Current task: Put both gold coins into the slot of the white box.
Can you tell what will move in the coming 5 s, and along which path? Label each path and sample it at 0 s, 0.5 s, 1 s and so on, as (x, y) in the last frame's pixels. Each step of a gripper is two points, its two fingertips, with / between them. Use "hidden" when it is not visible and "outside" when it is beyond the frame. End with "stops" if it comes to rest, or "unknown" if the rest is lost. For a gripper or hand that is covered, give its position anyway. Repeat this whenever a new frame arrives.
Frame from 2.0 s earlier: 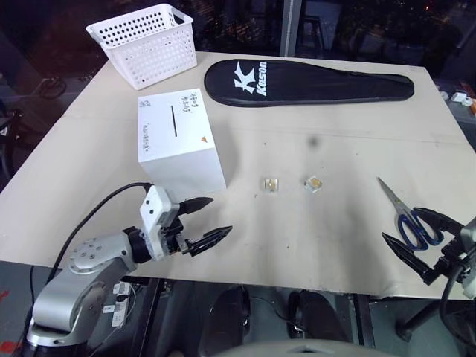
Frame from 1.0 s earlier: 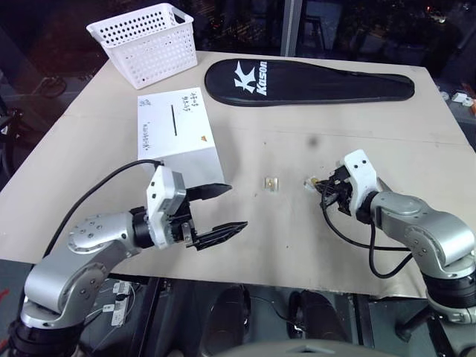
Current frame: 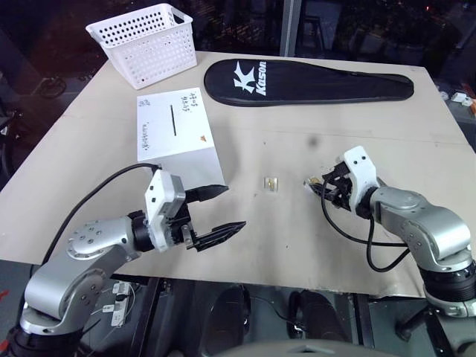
gold coin: (315, 181) (313, 182) (315, 180) (315, 181) (315, 179) (311, 170) (281, 173) (280, 178) (281, 185) (281, 191) hidden
left gripper: (229, 187)/(246, 222) (231, 187)/(250, 221) (234, 184)/(253, 219) (237, 182)/(255, 217) (235, 181)/(254, 215) (239, 175)/(258, 206) (251, 163)/(260, 178) (264, 172)/(268, 182) (272, 179)/(274, 187) (281, 185)/(281, 191) (247, 164)/(248, 167)
right gripper: (321, 176)/(309, 184) (315, 177)/(314, 181) (319, 176)/(306, 184) (317, 177)/(312, 183) (317, 178)/(314, 182) (312, 169)/(309, 173) (286, 169)/(282, 176) (284, 174)/(279, 182) (284, 181)/(279, 188) (284, 187)/(279, 195) (303, 161)/(295, 182)

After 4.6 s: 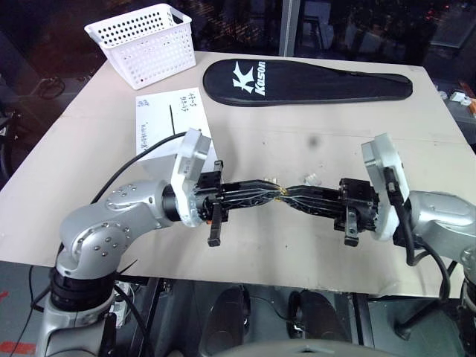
left gripper: (281, 187)/(281, 193) (239, 158)/(240, 161) (196, 128)/(198, 130) (168, 111)/(172, 110) (162, 111)/(172, 108) (157, 111)/(172, 105) (152, 113)/(173, 115) (188, 175)/(202, 187) (200, 187)/(212, 202) (198, 191)/(210, 206) (196, 196)/(209, 212)
right gripper: (284, 189)/(279, 197) (308, 153)/(299, 178) (332, 118)/(320, 159) (351, 89)/(336, 143) (352, 90)/(337, 142) (354, 90)/(339, 141) (342, 105)/(326, 150) (292, 156)/(273, 181) (273, 173)/(261, 184) (271, 176)/(259, 187) (265, 181)/(257, 189)

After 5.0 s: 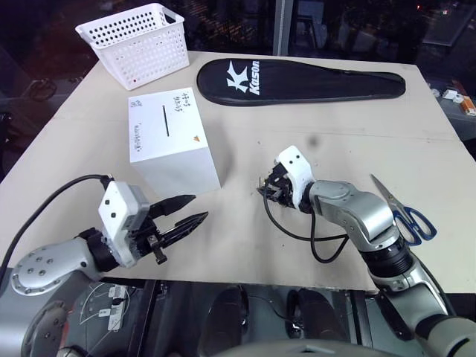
gold coin: (265, 182) (264, 182) (263, 181) (261, 173) (259, 172) (255, 176) (247, 178) (242, 176) (246, 178) (249, 180) (247, 185)
left gripper: (196, 196)/(209, 212) (196, 196)/(209, 212) (201, 192)/(214, 209) (225, 172)/(237, 190) (240, 169)/(246, 181) (238, 176)/(243, 189) (238, 173)/(243, 186) (242, 174)/(248, 184) (245, 174)/(249, 184) (246, 176)/(248, 185) (237, 185)/(240, 195)
right gripper: (265, 181)/(257, 189) (266, 181)/(260, 186) (266, 179)/(263, 183) (266, 171)/(262, 177) (264, 169)/(260, 177) (260, 173)/(256, 181) (252, 175)/(248, 184) (247, 172)/(244, 181) (251, 174)/(247, 183) (254, 177)/(250, 185) (252, 182)/(248, 190)

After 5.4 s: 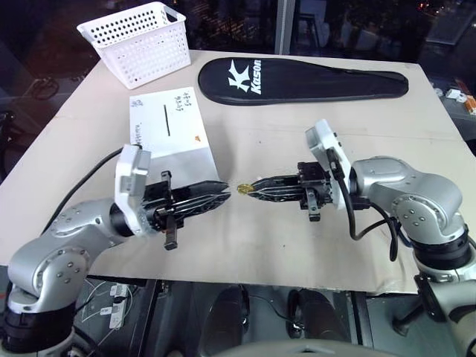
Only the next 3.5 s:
gold coin: (245, 189) (240, 185) (240, 187) (229, 161) (213, 124) hidden hidden hidden
left gripper: (229, 185)/(231, 194) (244, 178)/(245, 187) (246, 180)/(246, 185) (234, 151)/(234, 156) (191, 109)/(193, 112) (159, 107)/(162, 107) (170, 113)/(173, 113) (170, 116)/(173, 116)
right gripper: (251, 185)/(247, 193) (245, 182)/(242, 192) (245, 181)/(240, 194) (261, 164)/(254, 191) (304, 133)/(292, 181) (331, 110)/(318, 164) (340, 101)/(327, 156) (342, 106)/(329, 159)

